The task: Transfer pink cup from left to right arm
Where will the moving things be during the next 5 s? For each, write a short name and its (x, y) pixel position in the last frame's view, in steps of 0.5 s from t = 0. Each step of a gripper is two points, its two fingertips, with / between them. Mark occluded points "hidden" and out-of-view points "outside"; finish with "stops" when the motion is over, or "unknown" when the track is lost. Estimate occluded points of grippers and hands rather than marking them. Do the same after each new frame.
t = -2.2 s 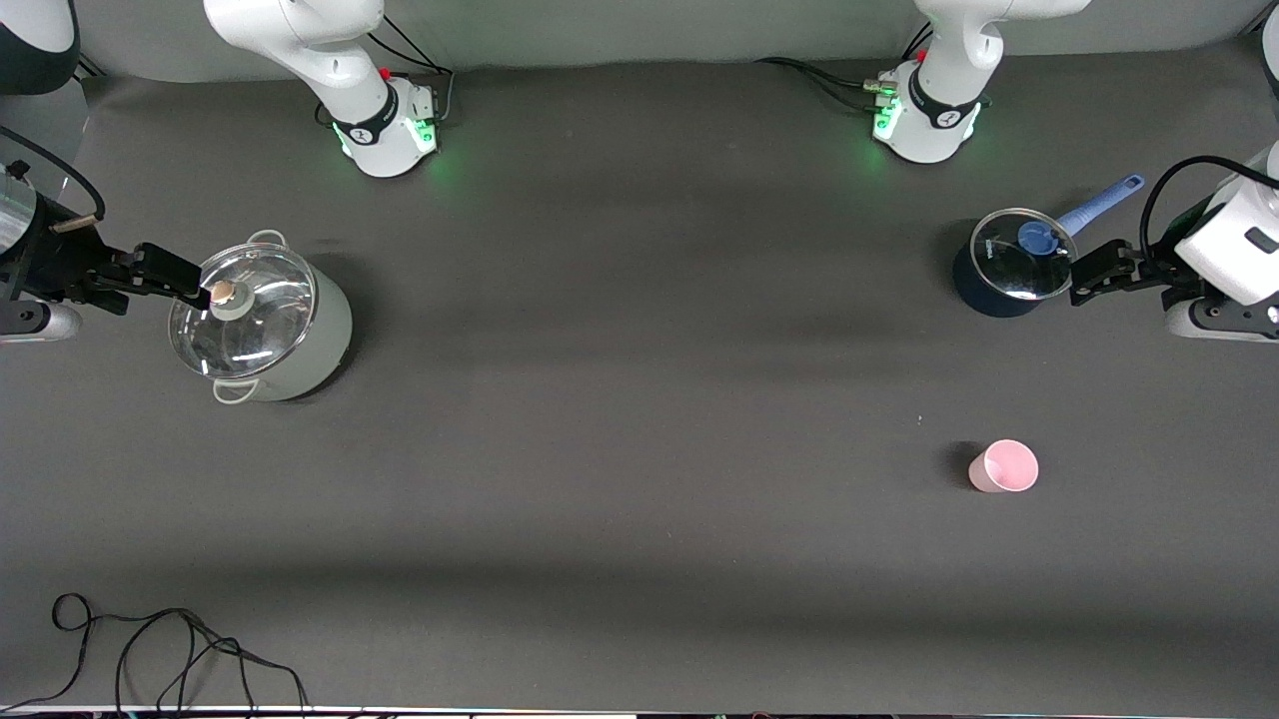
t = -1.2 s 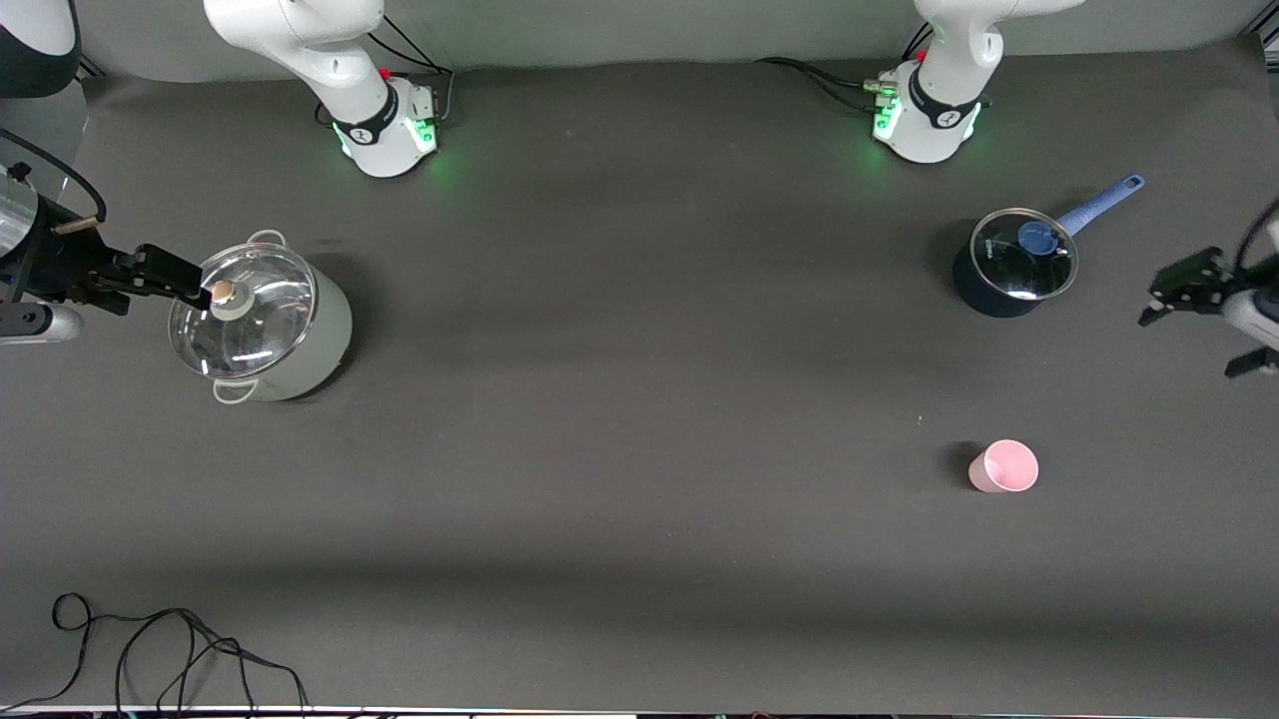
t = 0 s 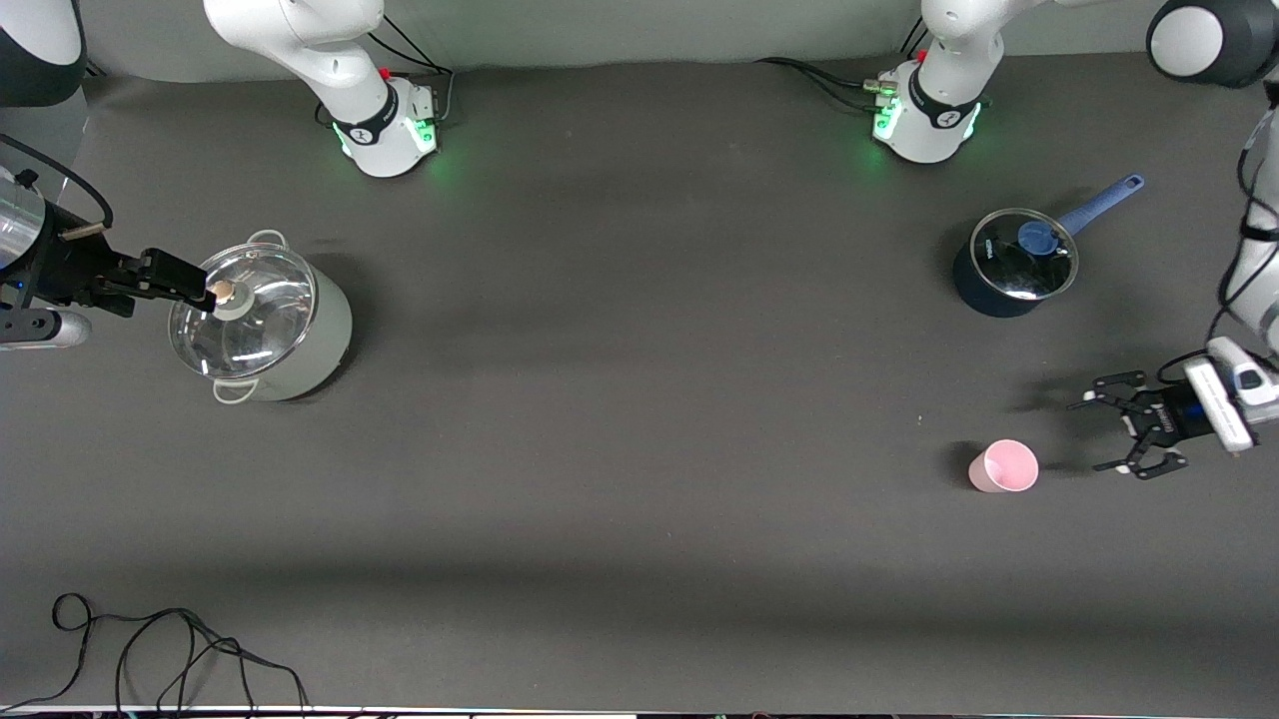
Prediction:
pink cup: (1003, 467) (1003, 467) (1003, 467) (1003, 467) (1003, 467) (1002, 468) (972, 479) (874, 451) (759, 381) (703, 338) (646, 294)
robot's left gripper: (1068, 412)/(1092, 468) (1030, 419)/(1055, 471) (1010, 433)/(1037, 484) (995, 441)/(1022, 491) (980, 448)/(1007, 498) (970, 461)/(989, 496) (954, 473)/(974, 509) (833, 464)/(858, 502) (693, 351)/(714, 392) (624, 290)/(644, 333) (605, 279)/(627, 323)
robot's right gripper: (135, 309)/(210, 305) (137, 308)/(212, 304) (137, 307)/(213, 303) (137, 307)/(213, 303) (137, 307)/(213, 303) (137, 307)/(213, 303) (137, 307)/(213, 303) (138, 306)/(212, 304) (179, 285)/(240, 307) (314, 251)/(353, 298) (430, 243)/(454, 308)

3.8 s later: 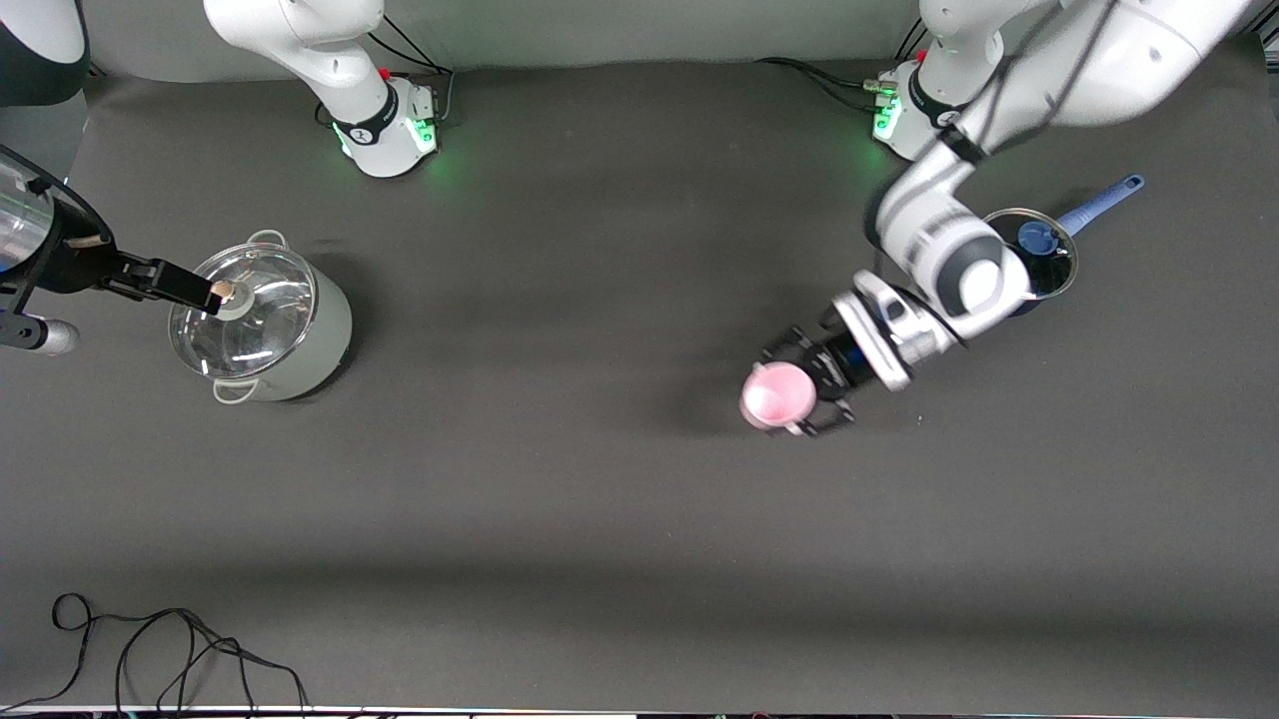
pink cup: (777, 395) (721, 352) (664, 308) (630, 282) (630, 282) (629, 281) (627, 280) (628, 278) (574, 290) (464, 312) (320, 344)
robot's left gripper: (740, 391)/(763, 431) (636, 295)/(655, 337) (610, 282)/(631, 326) (602, 277)/(624, 321) (603, 278)/(625, 323) (604, 279)/(626, 323) (601, 275)/(622, 320) (603, 277)/(626, 323) (606, 269)/(639, 333) (640, 313)/(676, 371) (699, 356)/(748, 401)
robot's right gripper: (148, 293)/(217, 307) (272, 259)/(319, 299) (386, 245)/(414, 306) (533, 236)/(549, 305) (598, 215)/(622, 280) (605, 219)/(631, 279) (622, 248)/(627, 258) (623, 251)/(625, 254) (584, 259)/(586, 262) (441, 291)/(444, 293) (289, 331)/(293, 332)

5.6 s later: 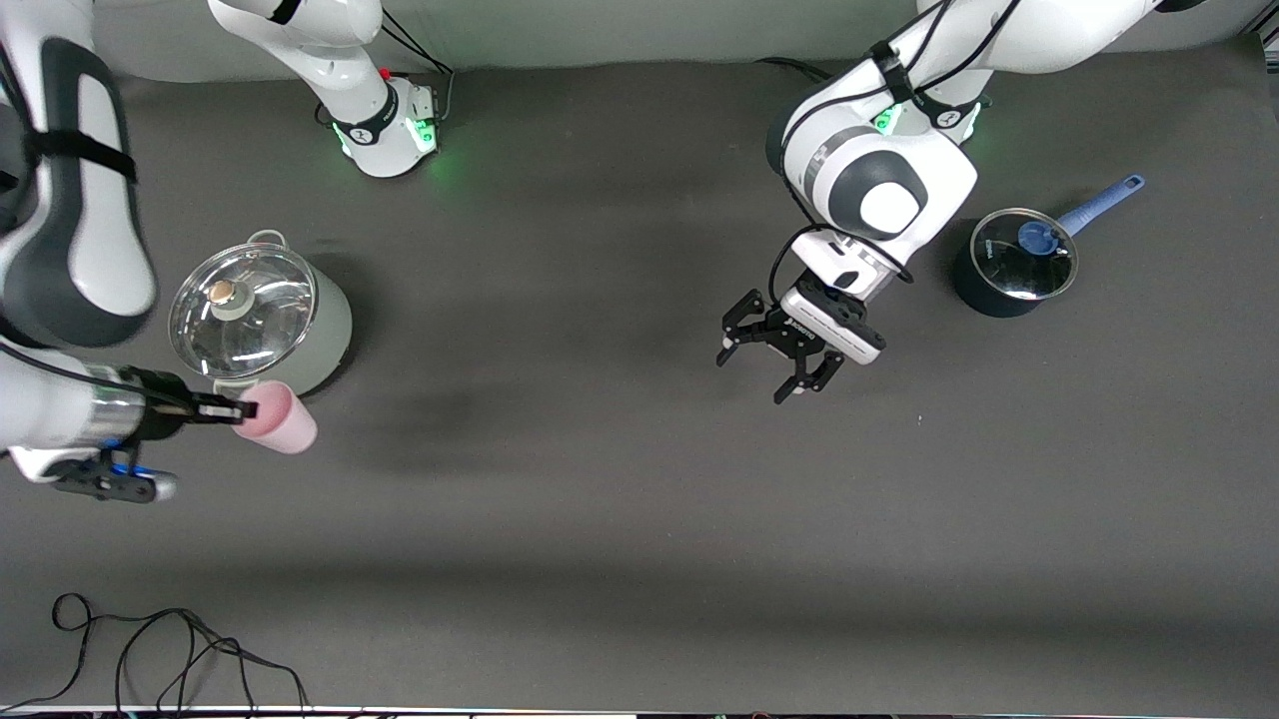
pink cup: (276, 417) (327, 443) (357, 465) (359, 474) stops
robot's left gripper: (720, 365)/(773, 400) (741, 372)/(796, 403) (737, 380)/(791, 412) (723, 407)/(773, 435) (732, 424)/(767, 427) (744, 432)/(770, 423) (737, 434)/(750, 418) (753, 442)/(765, 423) (775, 464)/(788, 446) (785, 491)/(791, 467) (799, 455)/(819, 438)
robot's right gripper: (249, 408)/(252, 408) (305, 436)/(308, 436) (337, 459)/(339, 459) (339, 461)/(350, 463) (266, 457)/(316, 464) (172, 371)/(239, 377) (135, 250)/(215, 252) (158, 279)/(234, 282) (148, 288)/(222, 290) (139, 281)/(212, 283) (152, 282)/(225, 281)

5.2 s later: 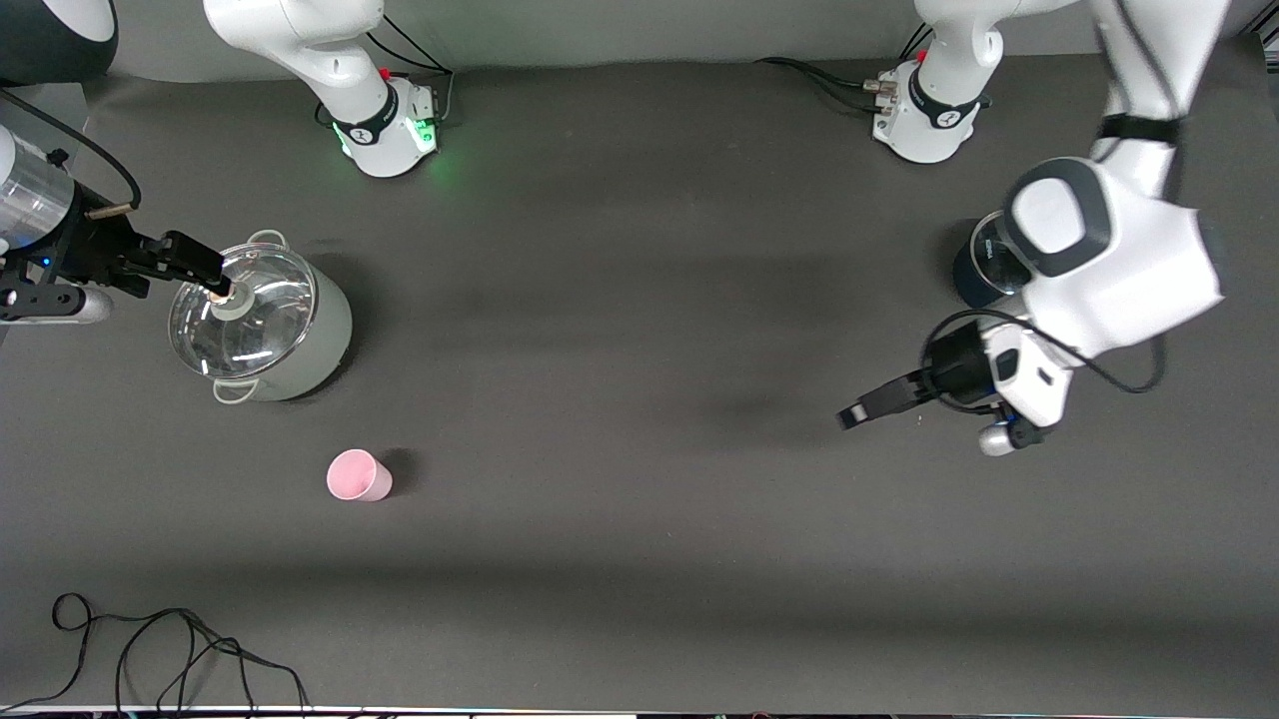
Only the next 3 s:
robot's left gripper: (835, 424)/(870, 412) (960, 368)/(1019, 363) (1032, 323)/(1102, 328) (1030, 313)/(1103, 319) (1035, 327)/(1110, 334) (1062, 321)/(1143, 327) (1067, 314)/(1150, 320)

